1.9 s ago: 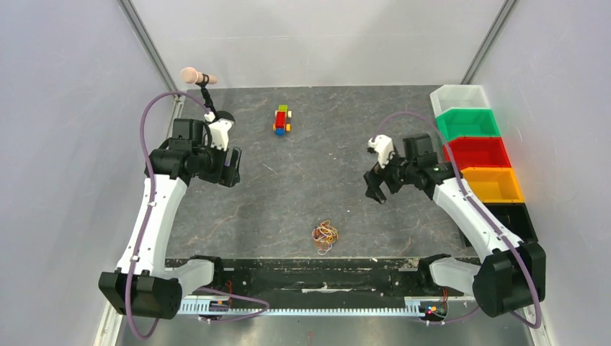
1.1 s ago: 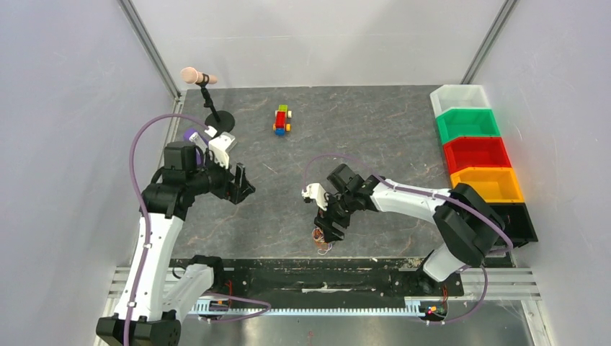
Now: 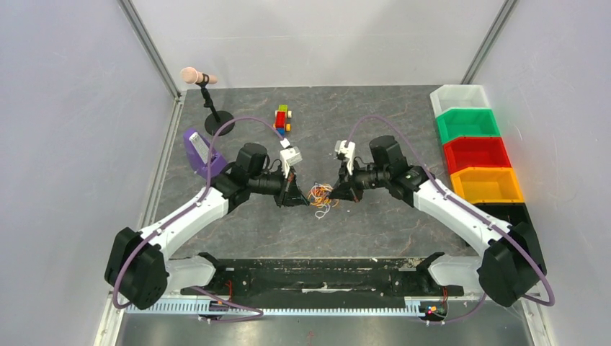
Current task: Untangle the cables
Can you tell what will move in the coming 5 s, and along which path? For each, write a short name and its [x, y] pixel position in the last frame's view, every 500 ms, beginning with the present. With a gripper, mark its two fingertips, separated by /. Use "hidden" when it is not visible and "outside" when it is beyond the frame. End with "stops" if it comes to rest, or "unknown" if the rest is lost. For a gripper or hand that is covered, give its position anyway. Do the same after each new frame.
tangled multicoloured cable bundle: [322, 198] [331, 185] [327, 181] [335, 176] [362, 173] [336, 186] [325, 194] [320, 199] [340, 186] [366, 169] [375, 167]
orange cable: [322, 197] [330, 183] [325, 181] [332, 176] [363, 172] [337, 183] [327, 190] [322, 194] [327, 186] [335, 176] [323, 165]
white cable: [322, 202] [331, 190] [325, 185] [332, 178] [365, 177] [339, 190] [330, 198] [321, 201] [346, 188] [378, 171] [385, 172]
robot's left gripper: [309, 202]/[309, 202] [298, 191]/[303, 199] [322, 191]/[322, 191] [296, 186]/[296, 186] [272, 188]/[273, 188] [313, 180]/[322, 191] [320, 187]/[320, 187] [320, 191]/[320, 191] [309, 188]/[309, 188] [272, 180]/[272, 180] [251, 169]/[251, 169]
robot's right gripper: [328, 195]/[329, 195] [338, 186]/[338, 186] [329, 183]/[330, 183] [344, 177]/[345, 177] [375, 175]/[376, 175] [343, 188]/[343, 187] [339, 197]/[344, 183] [326, 192]/[331, 183] [344, 178]/[344, 177] [391, 160]/[392, 160] [401, 164]/[402, 164]

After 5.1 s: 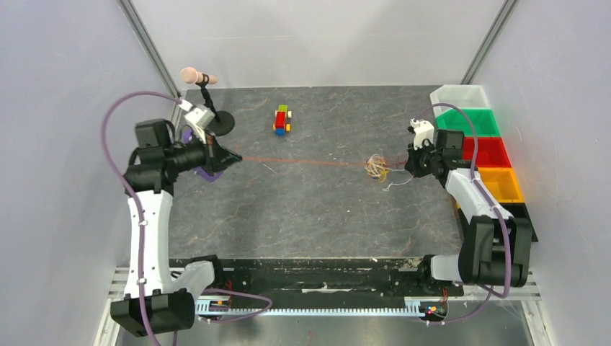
tangled multicoloured cable bundle: [377, 167] [378, 173] [374, 178] [365, 189] stops
orange cable: [320, 162] [304, 147] [273, 130] [205, 123] [266, 117] [286, 118] [289, 127] [297, 133] [309, 148] [313, 150] [313, 156]
white cable: [386, 173] [386, 177] [381, 182] [367, 191] stops
robot's left gripper: [241, 156]/[241, 156] [195, 99]/[195, 99] [155, 30]/[155, 30] [194, 33]/[194, 33] [233, 44]/[233, 44] [265, 48]/[265, 48] [260, 43]/[260, 43] [245, 113]/[245, 113] [311, 159]/[311, 159] [243, 137]/[256, 142] [288, 142]/[297, 156]
robot's right gripper: [407, 166]/[407, 166] [412, 170]/[413, 170] [406, 179]/[407, 179] [370, 188]/[383, 176] [331, 156]/[341, 134] [294, 144]/[304, 125] [289, 136]/[289, 136] [311, 117]/[311, 117] [299, 110]/[300, 110] [314, 114]/[314, 114] [311, 121]/[311, 121]

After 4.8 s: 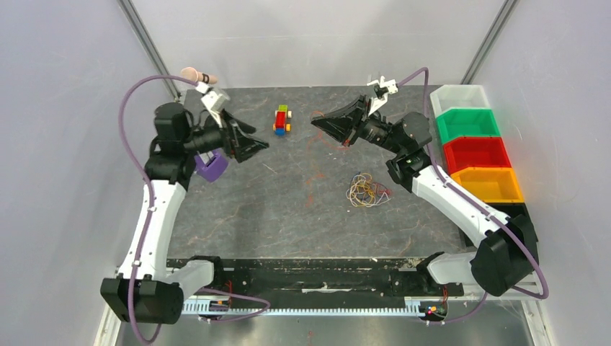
orange cable: [315, 158] [311, 153] [311, 147] [316, 143] [312, 148] [322, 158] [332, 163] [334, 161] [344, 167] [336, 175] [336, 174]
robot's left gripper: [257, 130]/[268, 143] [300, 154]/[309, 165] [303, 172]/[313, 183] [302, 178]/[302, 178] [314, 152]/[314, 152] [319, 161]/[319, 161] [321, 158]/[321, 158] [324, 162]/[324, 162] [289, 151]/[297, 174] [304, 171]/[311, 190] [323, 148]/[333, 167]
robot's right gripper: [312, 119]/[312, 119] [308, 120]/[309, 120] [310, 105]/[310, 105] [329, 99]/[329, 99] [321, 144]/[321, 144] [318, 149]/[319, 149] [315, 148]/[315, 146] [315, 146]/[315, 146] [320, 152]/[320, 152] [320, 147]/[320, 147] [316, 148]/[316, 147]

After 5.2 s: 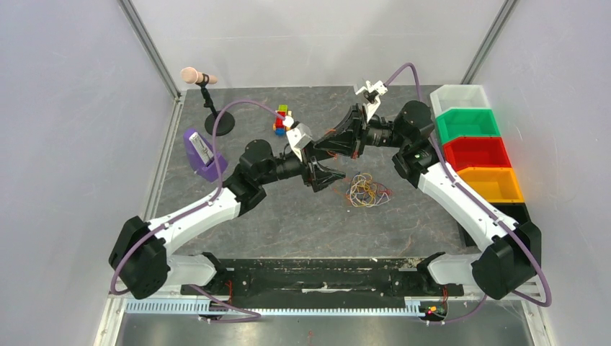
orange cable: [342, 172] [336, 156] [334, 157] [353, 144] [392, 110] [453, 66] [472, 71] [475, 77] [463, 91] [456, 98] [456, 96]
robot's left gripper: [336, 154]/[345, 172] [336, 155]/[336, 155] [335, 160]/[335, 160] [329, 154]/[329, 154] [305, 143]/[317, 155] [296, 146]/[308, 157] [288, 146]/[301, 156] [287, 147]/[301, 156] [287, 151]/[300, 159] stops
robot's right gripper: [315, 144]/[315, 144] [326, 139]/[329, 127] [337, 134]/[339, 126] [350, 123]/[350, 123] [404, 58]/[404, 58] [474, 21]/[474, 21] [493, 24]/[493, 24] [496, 28]/[496, 28] [475, 64]/[475, 64] [469, 83]/[472, 83] [465, 83]/[482, 81]

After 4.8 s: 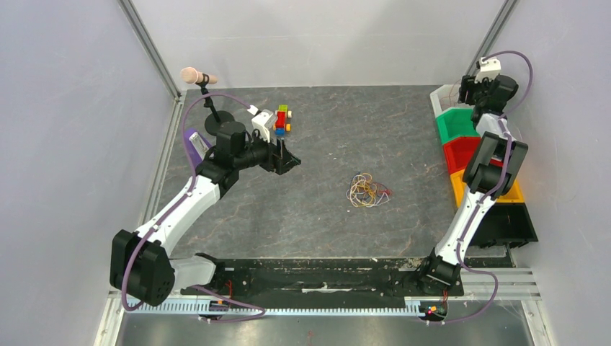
tangled multicoloured cable bundle: [367, 191] [367, 191] [367, 191] [367, 191] [367, 191] [367, 191] [367, 191] [367, 191] [366, 192] [366, 194] [343, 197]
white cable: [368, 192] [368, 192] [368, 192] [368, 192] [368, 192] [368, 192] [368, 192] [368, 192] [367, 193] [365, 195] [337, 198]
robot's left gripper: [286, 153]/[300, 160] [286, 155]/[299, 162] [286, 156]/[299, 162] [285, 157]/[299, 163] [284, 158]/[298, 164] [283, 157]/[297, 163] [310, 174]/[322, 180] [334, 189]/[343, 193] [338, 186]/[348, 189] [353, 189]/[359, 191] [336, 195]/[336, 195]
robot's right gripper: [461, 89]/[478, 86] [463, 78]/[482, 74] [455, 83]/[469, 83] [466, 92]/[467, 92] [468, 98]/[471, 97] [464, 89]/[491, 80] [383, 167]/[393, 154] [366, 173]/[372, 169] [366, 174]/[367, 174] [363, 171]/[364, 171] [406, 100]/[407, 100]

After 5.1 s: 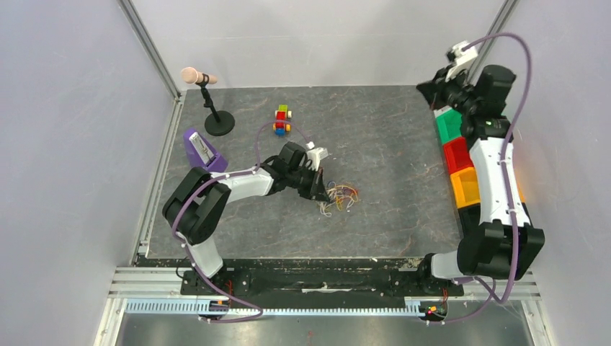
tangled multicoloured cable bundle: [340, 197] [331, 191] [329, 176] [327, 174] [338, 169] [358, 161] [325, 162] [335, 165] [343, 141] [346, 167] [348, 186]
white cable: [333, 199] [329, 194] [328, 176] [328, 175] [339, 166] [357, 141] [334, 134] [342, 121] [369, 77] stops
robot's left gripper: [329, 200]/[329, 200] [325, 185]/[325, 185] [329, 172]/[329, 172] [328, 172]/[328, 172] [309, 171]/[310, 169] [298, 183]/[303, 178] [317, 129]/[327, 140] [323, 167]/[331, 173] [309, 183]/[309, 183] [318, 153]/[330, 165] [369, 146]/[375, 156]
robot's right gripper: [417, 86]/[417, 85] [365, 168]/[374, 159] [330, 195]/[334, 183] [329, 186]/[330, 183] [347, 169]/[347, 169] [362, 105]/[362, 104] [347, 103]/[347, 102] [347, 65]/[348, 64] [394, 8]/[394, 7] [387, 23]/[388, 23] [378, 33]/[379, 33]

